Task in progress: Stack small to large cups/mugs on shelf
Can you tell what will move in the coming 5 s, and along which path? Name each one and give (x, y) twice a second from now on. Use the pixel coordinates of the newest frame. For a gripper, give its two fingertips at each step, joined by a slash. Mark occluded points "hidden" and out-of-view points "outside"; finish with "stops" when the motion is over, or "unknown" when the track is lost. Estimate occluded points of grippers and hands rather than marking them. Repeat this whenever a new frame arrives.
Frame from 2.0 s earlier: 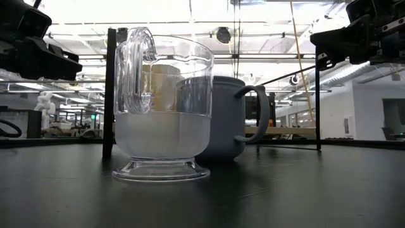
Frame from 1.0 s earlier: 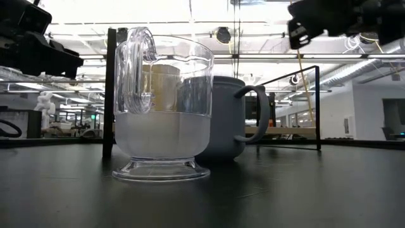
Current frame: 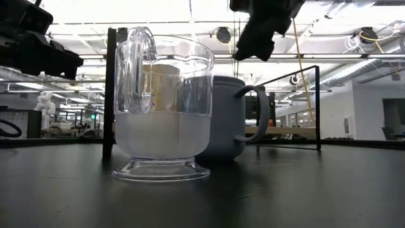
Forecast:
left gripper: (83, 62)/(78, 56) (83, 63)/(78, 56) (82, 65)/(78, 57) (82, 66)/(78, 58) (81, 66)/(78, 58) (81, 67)/(78, 59) (80, 68)/(78, 59) (79, 69)/(78, 60) stops
right gripper: (234, 58)/(265, 61) (236, 58)/(268, 61) (238, 59)/(271, 60) (237, 60)/(269, 62) (227, 64)/(249, 71) (217, 68)/(229, 79) (216, 73)/(226, 86) (218, 78)/(228, 88) (220, 82)/(230, 90) (223, 87)/(233, 92) (223, 90)/(233, 93)

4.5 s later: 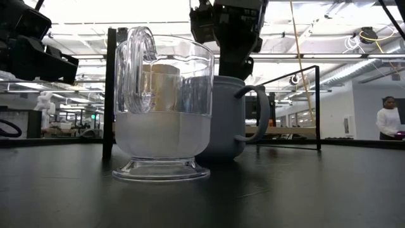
gray ceramic mug: (220, 119) (220, 119) (220, 119) (221, 119) (231, 112) (235, 94) (233, 77) (234, 59) (248, 48) (259, 45) (255, 51)
right gripper: (223, 87)/(233, 92) (223, 90)/(233, 93) (224, 94)/(234, 95) (225, 97)/(234, 97) (227, 89)/(234, 89) (228, 73)/(234, 73) (228, 57)/(234, 58) (229, 37)/(236, 39) (249, 30)/(255, 33) (264, 28)/(269, 32) (261, 35)/(266, 40)

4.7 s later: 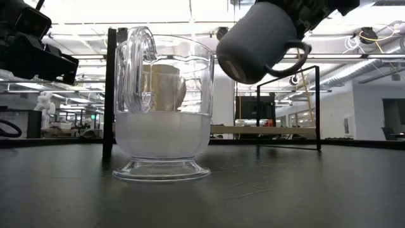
gray ceramic mug: (260, 44) (252, 55) (244, 67) (237, 78) (232, 83) (227, 87) (224, 85) (225, 90) (226, 96) (227, 101) (227, 101)
right gripper: (266, 27)/(271, 32) (257, 41)/(263, 45) (249, 55)/(254, 58) (240, 68)/(246, 71) (236, 73)/(241, 75) (231, 78)/(237, 80) (227, 74)/(234, 76) (228, 81)/(234, 82) (229, 86)/(235, 88) (229, 91)/(235, 92) (228, 91)/(237, 92)

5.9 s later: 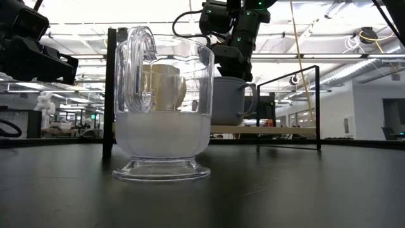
left gripper: (76, 70)/(78, 60) (76, 70)/(78, 60) (76, 70)/(77, 60) (75, 72)/(77, 60) (74, 76)/(78, 60) (73, 80)/(78, 60) stops
right gripper: (227, 91)/(239, 92) (224, 84)/(235, 87) (221, 78)/(232, 82) (234, 67)/(246, 72) (257, 51)/(272, 58) (279, 35)/(298, 45) (295, 33)/(313, 47) (306, 39)/(319, 61) (312, 45)/(322, 68) (316, 50)/(324, 72) (317, 52)/(325, 74)

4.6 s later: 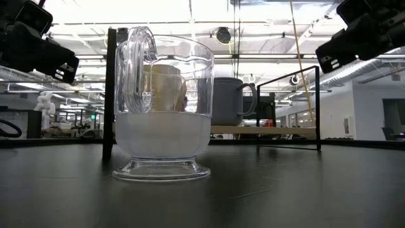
left gripper: (72, 82)/(78, 60) (73, 80)/(79, 57) (79, 59)/(84, 37) (88, 33)/(91, 11) outside outside outside (202, 13)/(215, 13) (168, 8)/(208, 27) (182, 15)/(221, 32) (176, 20)/(221, 42)
right gripper: (316, 51)/(324, 73) (317, 52)/(326, 74) (319, 50)/(327, 72) (321, 47)/(328, 70) (321, 49)/(329, 72) (322, 52)/(331, 74) (327, 50)/(335, 73) (332, 49)/(339, 72) stops

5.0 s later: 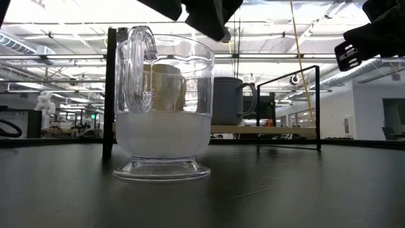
clear footed glass mug: (163, 106) (163, 106) (163, 106) (165, 105) (169, 102) (173, 98) (209, 69) (252, 20) hidden hidden hidden
left gripper: (176, 20)/(221, 42) (171, 37)/(212, 54) (166, 54)/(203, 66) (168, 65)/(199, 75) (180, 69)/(203, 78) (192, 73)/(207, 81) (208, 54)/(219, 59) outside outside outside outside

